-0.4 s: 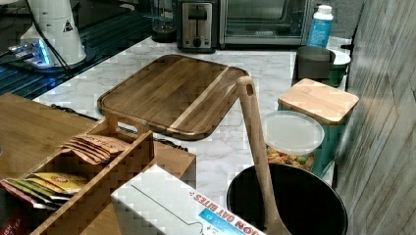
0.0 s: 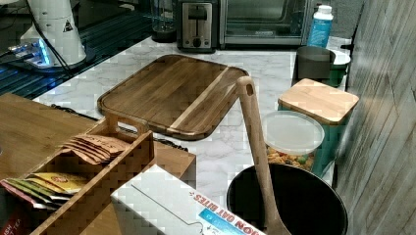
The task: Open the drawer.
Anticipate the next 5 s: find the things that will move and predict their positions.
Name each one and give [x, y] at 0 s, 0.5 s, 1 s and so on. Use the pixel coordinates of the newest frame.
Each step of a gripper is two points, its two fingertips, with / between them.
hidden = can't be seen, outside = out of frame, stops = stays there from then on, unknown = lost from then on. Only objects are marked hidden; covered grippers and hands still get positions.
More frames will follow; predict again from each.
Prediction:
wooden drawer with black handle: [75, 171] [75, 171] [75, 171] [75, 171] [75, 171] [75, 171] [75, 171] [75, 171] [75, 171] [80, 166] [96, 151]
black robot gripper: outside outside [173, 36]/[202, 29] [163, 49]/[194, 40] [147, 71]/[180, 60] [133, 93]/[168, 79] [129, 109]/[161, 95] [123, 123]/[156, 109] [117, 136]/[150, 123] [120, 136]/[155, 123] [136, 124]/[168, 111]

